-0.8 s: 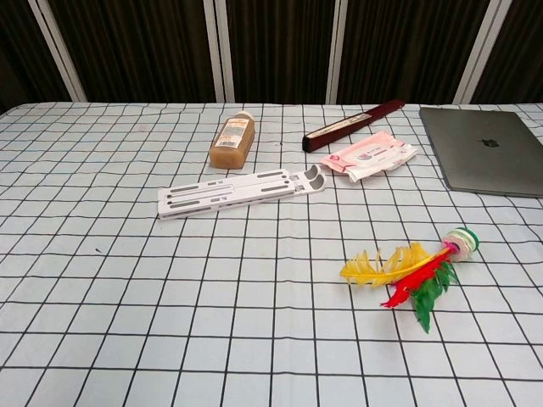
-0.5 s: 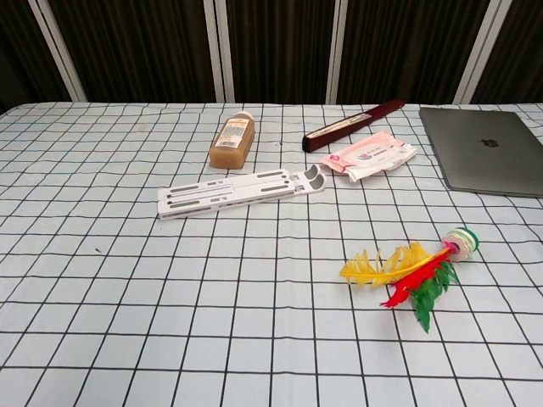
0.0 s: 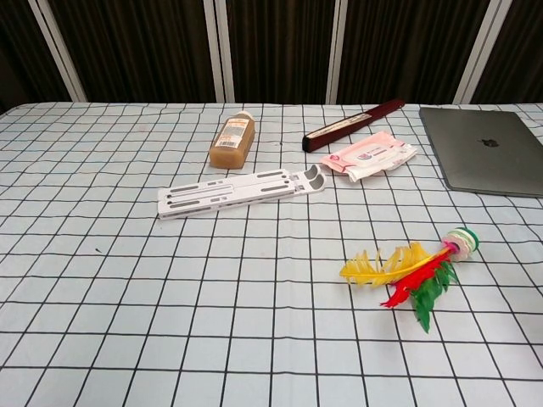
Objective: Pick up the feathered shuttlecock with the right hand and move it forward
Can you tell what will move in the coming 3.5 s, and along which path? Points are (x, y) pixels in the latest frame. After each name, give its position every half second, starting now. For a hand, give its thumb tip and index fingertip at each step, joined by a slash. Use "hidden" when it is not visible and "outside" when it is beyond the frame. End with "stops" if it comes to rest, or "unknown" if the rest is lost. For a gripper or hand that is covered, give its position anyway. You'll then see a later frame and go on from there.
colorful feathered shuttlecock: (418, 270) (418, 270) (417, 270) (417, 273) (416, 257) (453, 213) (479, 175) (478, 176)
right five-fingered robot hand: outside (443, 309)/(423, 270) (400, 303)/(389, 274) (391, 290)/(385, 285) (396, 248)/(391, 249) (457, 156)/(453, 156) (495, 140)/(477, 101) (535, 125)/(522, 85)

